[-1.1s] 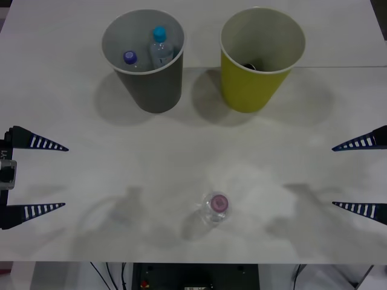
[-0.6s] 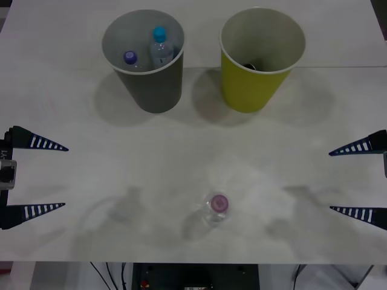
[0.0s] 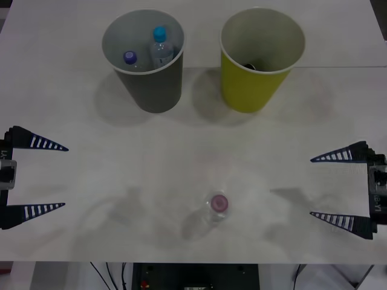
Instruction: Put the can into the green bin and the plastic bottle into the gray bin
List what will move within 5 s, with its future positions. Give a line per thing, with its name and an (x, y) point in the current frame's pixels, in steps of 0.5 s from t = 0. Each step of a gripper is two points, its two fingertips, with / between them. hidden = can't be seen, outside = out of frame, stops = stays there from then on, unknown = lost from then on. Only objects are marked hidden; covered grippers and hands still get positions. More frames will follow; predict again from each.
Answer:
clear plastic bottle with pink cap: (216, 208) (216, 208) (216, 208) (216, 208) (216, 208) (216, 209) (219, 212) (225, 207) (243, 191) (256, 173) (266, 159)
robot's right gripper: (314, 210)/(314, 162) (295, 220)/(296, 172) (262, 225)/(265, 180) (238, 230)/(241, 185) (216, 234)/(219, 190) (204, 236)/(208, 192) (206, 218)/(207, 208) (212, 211)/(212, 207) (230, 196)/(231, 193) (245, 179)/(247, 176) (254, 163)/(256, 161)

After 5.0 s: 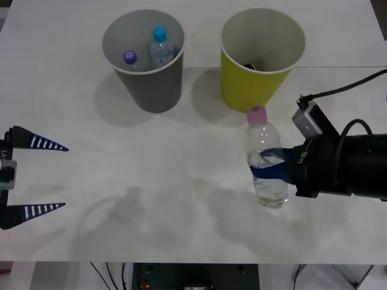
clear plastic bottle with pink cap: (266, 159) (267, 124) (252, 79) (210, 42) (168, 16) (146, 5) (129, 7) (128, 37) (134, 56) stops
plastic bottle with purple cap: (138, 75) (138, 75) (138, 75) (138, 75) (138, 75) (138, 75) (138, 75) (146, 75) (149, 77) (147, 80) (147, 80)
robot's right gripper: (254, 163)/(256, 161) (255, 132)/(256, 129) (241, 91)/(243, 88) (204, 41)/(206, 39) (153, 11)/(155, 9) outside outside (114, 9)/outside (148, 20)/outside (186, 51)/(203, 16) (224, 91)/(233, 48)

